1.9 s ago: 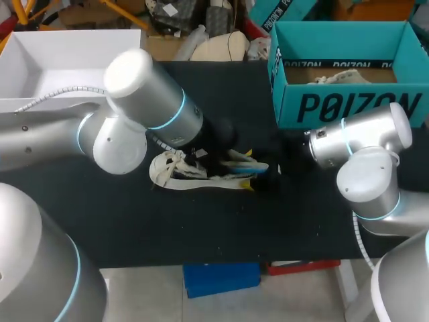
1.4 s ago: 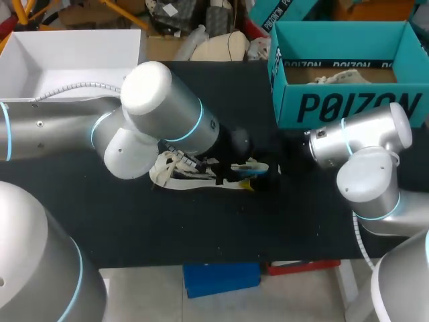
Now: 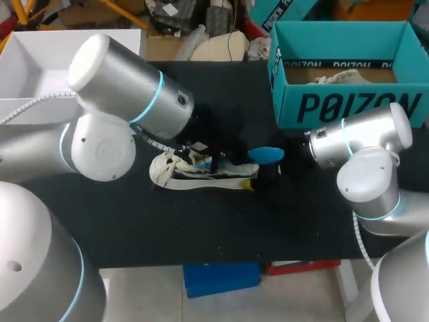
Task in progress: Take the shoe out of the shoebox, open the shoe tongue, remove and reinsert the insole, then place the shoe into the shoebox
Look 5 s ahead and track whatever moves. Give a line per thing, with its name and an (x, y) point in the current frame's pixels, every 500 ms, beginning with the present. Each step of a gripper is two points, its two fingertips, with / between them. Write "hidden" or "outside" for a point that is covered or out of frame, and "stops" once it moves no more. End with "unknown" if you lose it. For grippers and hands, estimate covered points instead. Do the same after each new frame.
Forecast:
blue and white insole: (236, 160) (234, 140) (223, 129) (226, 122) (233, 109) (238, 97) stops
robot's left gripper: (254, 160)/(254, 163) (256, 123)/(256, 125) (229, 114)/(229, 115) (229, 93)/(229, 93) (233, 78)/(232, 79) (234, 59)/(233, 59) stops
robot's right gripper: (239, 184)/(242, 163) (239, 184)/(242, 163) (239, 184)/(242, 163) (239, 184)/(242, 163) (239, 184)/(242, 163) (239, 184)/(242, 163) (246, 189)/(248, 164) (253, 187)/(256, 162) (246, 182)/(246, 156) (239, 181)/(237, 154) (235, 183)/(233, 157)

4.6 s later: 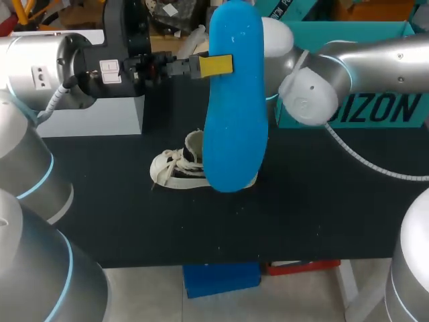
robot's right gripper: (238, 181)/(236, 155) (235, 184)/(233, 158) (236, 182)/(234, 155) (245, 174)/(243, 147) (251, 176)/(248, 149) (253, 177)/(252, 151) (254, 179)/(253, 153) (255, 181)/(256, 156) (255, 170)/(256, 146) (237, 164)/(238, 139) (221, 167)/(222, 142)

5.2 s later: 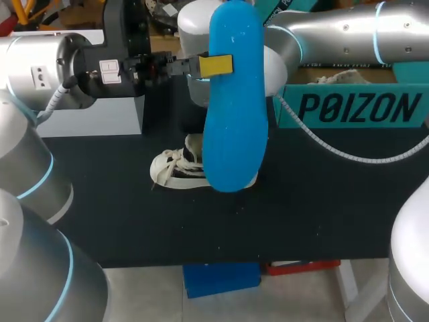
black and white canvas sneaker: (203, 166) (203, 166) (203, 166) (203, 166) (203, 146) (211, 135) (222, 132) (225, 142) (222, 154) stops
robot's right gripper: (219, 169)/(220, 145) (215, 165)/(216, 154) (217, 159)/(217, 159) (216, 160)/(216, 159) (219, 144)/(219, 144) (227, 137)/(228, 137) (233, 139)/(234, 138) (240, 150)/(240, 150) (234, 162)/(237, 163) (207, 149)/(234, 150) (202, 134)/(233, 135)

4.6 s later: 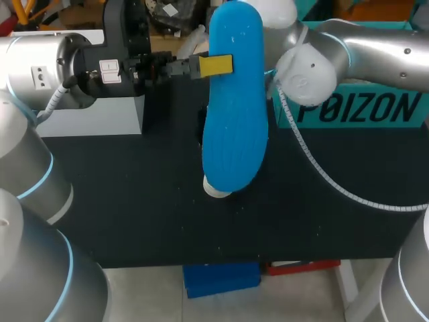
blue and white insole: (236, 99) (236, 99) (236, 99) (236, 99) (236, 99) (236, 99) (240, 120) (244, 143) (245, 158) (240, 182) (237, 197)
robot's left gripper: (232, 61)/(230, 61) (231, 61)/(230, 61) (231, 61)/(230, 61) (231, 61)/(230, 61) (231, 61)/(230, 61) (231, 61)/(231, 61) (239, 99)/(238, 101) (241, 117)/(240, 119) (243, 150)/(242, 153) (237, 182)/(237, 185) (234, 197)/(234, 200)
robot's right gripper: (203, 144)/(234, 145) (203, 134)/(232, 135) (211, 121)/(235, 130) (221, 114)/(237, 128) (233, 110)/(240, 129) (233, 108)/(243, 131) stops

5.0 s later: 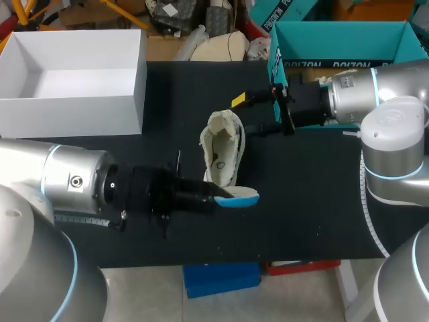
blue and white insole: (237, 197) (229, 195) (223, 191) (218, 187) (217, 165) (221, 145) (224, 138) stops
robot's left gripper: (234, 197)/(234, 200) (226, 208)/(226, 211) (230, 218)/(230, 220) (218, 221)/(218, 222) (218, 188)/(218, 189) (222, 162)/(222, 163) (222, 160)/(222, 161) (222, 160)/(222, 161) (222, 160)/(222, 161) (220, 156)/(217, 162) (217, 151)/(199, 159)
robot's right gripper: (232, 106)/(242, 129) (232, 106)/(242, 129) (232, 106)/(242, 129) (232, 106)/(242, 129) (232, 106)/(242, 129) (232, 106)/(242, 129) (230, 110)/(237, 132) (225, 131)/(226, 140) (222, 135)/(222, 139) stops

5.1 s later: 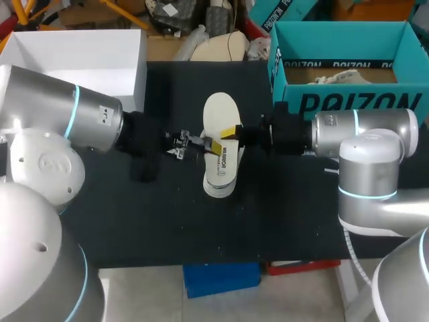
robot's left gripper: (220, 152)/(200, 158) (224, 157)/(195, 155) (235, 144)/(200, 154) (238, 151)/(199, 157) (237, 150)/(197, 152) (237, 128)/(199, 132) (237, 93)/(201, 97) (237, 85)/(202, 90) (234, 112)/(196, 117) (239, 145)/(199, 148) (226, 149)/(189, 158)

